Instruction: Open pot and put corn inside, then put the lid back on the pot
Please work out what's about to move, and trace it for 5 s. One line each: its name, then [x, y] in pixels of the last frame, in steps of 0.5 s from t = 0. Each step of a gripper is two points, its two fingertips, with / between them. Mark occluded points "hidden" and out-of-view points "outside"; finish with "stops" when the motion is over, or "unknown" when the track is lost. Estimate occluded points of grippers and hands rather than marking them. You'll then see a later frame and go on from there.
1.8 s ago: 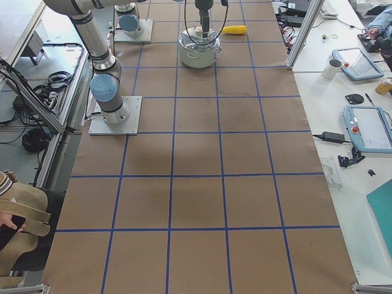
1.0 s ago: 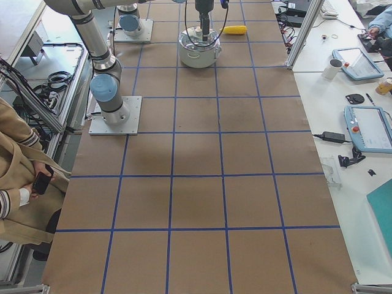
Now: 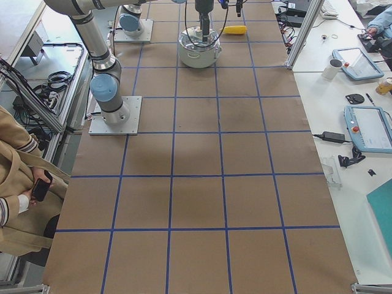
robot's left gripper: [240, 9]/[239, 17] [239, 16]/[238, 23] [239, 20]/[238, 27] [238, 25]/[238, 32] [238, 28]/[237, 35] [238, 30]/[237, 33] [235, 19]/[234, 23] [225, 2]/[225, 5] outside outside outside
robot's right gripper: [203, 30]/[205, 41] [204, 32]/[207, 43] [205, 34]/[208, 45] [206, 34]/[208, 45] [207, 36]/[209, 47] [214, 36]/[215, 47] [223, 35]/[224, 47] [227, 38]/[227, 50] [231, 42]/[232, 54] [224, 35]/[225, 45] [213, 19]/[213, 29]

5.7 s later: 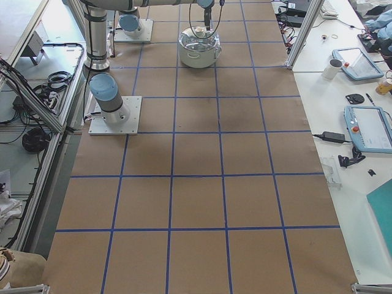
yellow corn cob: hidden hidden hidden hidden hidden hidden hidden hidden hidden [200, 19] [199, 31]
glass pot lid: [199, 38] [199, 38] [199, 38] [199, 38] [199, 38] [201, 36] [204, 33] [207, 34] [211, 43] [214, 50] [213, 52]
robot's left gripper: outside outside outside outside outside outside outside outside/[213, 1] [211, 10]/[211, 12] [207, 26]/[207, 28] [204, 36]/[203, 38]
robot's right gripper: [209, 22]/[208, 31] [205, 27]/[205, 36] [202, 29]/[201, 37] [200, 30]/[199, 37] [199, 31]/[199, 36] [199, 30]/[199, 35] [203, 25]/[203, 31] [208, 22]/[207, 28] [214, 32]/[213, 38] [214, 40]/[214, 47] [214, 42]/[214, 49]

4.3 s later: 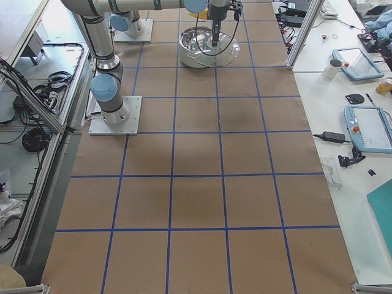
yellow corn cob: [201, 13] [198, 30] [199, 35] [199, 41] [199, 44] stops
glass pot lid: [214, 50] [213, 52] [212, 51] [211, 51] [210, 50] [208, 48] [206, 45] [203, 37] [200, 33] [199, 34] [197, 35]
robot's left gripper: [208, 21]/[208, 23] [204, 34]/[203, 36] [203, 38]/[202, 41] [203, 38]/[202, 42] [206, 27]/[204, 35] [216, 7]/[215, 14] outside outside outside outside outside
robot's right gripper: [215, 39]/[214, 46] [214, 41]/[214, 48] [214, 42]/[213, 49] [214, 42]/[213, 48] [212, 39]/[211, 45] [209, 38]/[208, 45] [207, 36]/[207, 43] [204, 27]/[203, 33] [200, 22]/[199, 27] [198, 24]/[197, 29] [198, 27]/[196, 31]

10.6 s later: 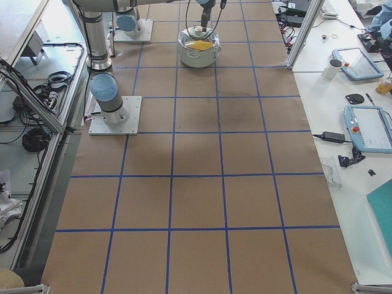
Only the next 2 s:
robot's right gripper: [209, 22]/[205, 32] [212, 29]/[211, 41] [214, 35]/[215, 47] stops

